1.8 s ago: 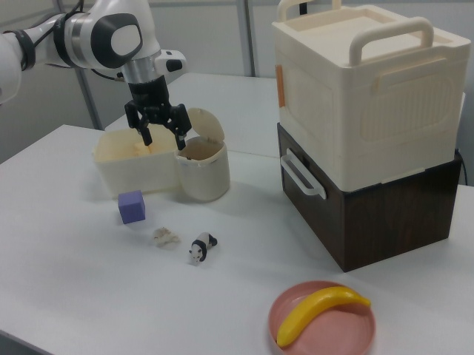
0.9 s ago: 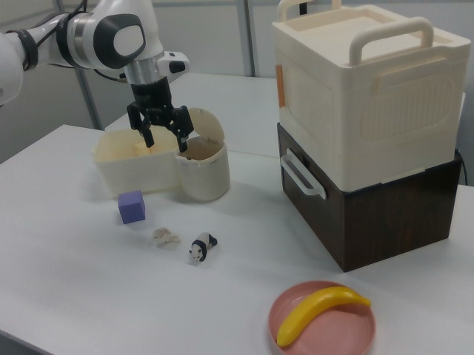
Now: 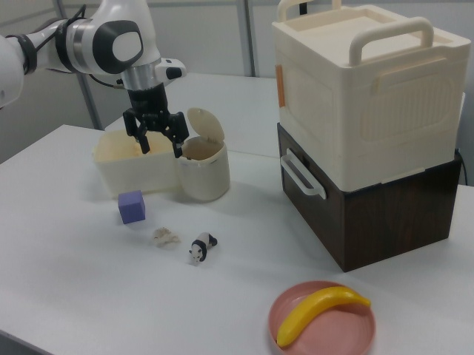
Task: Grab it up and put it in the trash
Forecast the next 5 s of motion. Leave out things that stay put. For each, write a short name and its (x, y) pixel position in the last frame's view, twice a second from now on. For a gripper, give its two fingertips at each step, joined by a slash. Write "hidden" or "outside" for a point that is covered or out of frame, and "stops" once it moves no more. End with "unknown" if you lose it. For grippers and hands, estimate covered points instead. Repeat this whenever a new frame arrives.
crumpled white paper: (165, 237) (165, 237) (165, 237) (164, 238) (162, 238) (161, 238) (161, 238) (161, 238) (160, 236) (157, 234) (169, 206)
gripper: (180, 157)/(150, 154) (173, 168)/(142, 165) (169, 187)/(138, 187) (173, 212)/(143, 213) (172, 230)/(144, 232) (169, 232)/(157, 234) (167, 205)/(166, 205) (179, 222)/(152, 225) (175, 240)/(143, 243) (163, 234)/(156, 235) (173, 188)/(171, 188)

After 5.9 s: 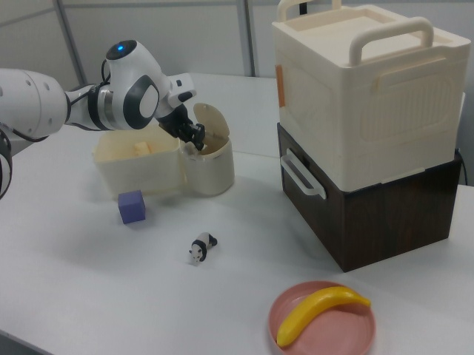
crumpled white paper: (192, 150) (167, 189) (152, 215) (158, 215) (153, 214) (147, 214) (142, 214) (143, 213) (145, 212) stops
purple cube: (132, 207) (132, 207) (132, 207) (132, 207) (127, 208) (122, 210) (117, 212) (112, 212) (106, 212) (104, 211) (108, 209)
gripper: (202, 148)/(194, 147) (208, 148)/(184, 141) (208, 148)/(184, 141) (189, 176)/(162, 173) (166, 206)/(140, 205) (155, 213)/(141, 213) (152, 212)/(142, 213) (171, 212)/(141, 212) (155, 219)/(126, 221) (154, 216)/(125, 218) (157, 212)/(130, 214)

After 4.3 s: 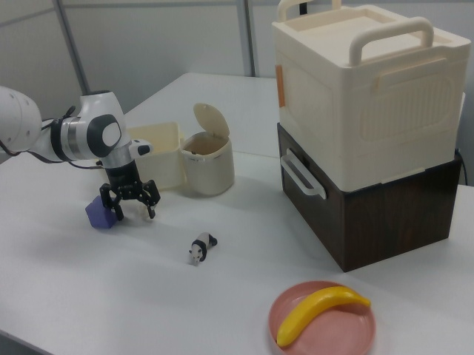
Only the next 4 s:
crumpled white paper: (146, 212) (146, 211) (146, 210) (147, 201) (162, 174) (190, 142) hidden hidden hidden
purple cube: (102, 212) (106, 210) (111, 207) (116, 206) stops
gripper: (153, 218)/(124, 220) (156, 214)/(128, 216) (158, 211)/(139, 212) (154, 211)/(149, 212) (168, 168)/(164, 169) (198, 142)/(194, 141) (212, 144)/(199, 141) (211, 143)/(186, 137) (180, 153)/(154, 148)

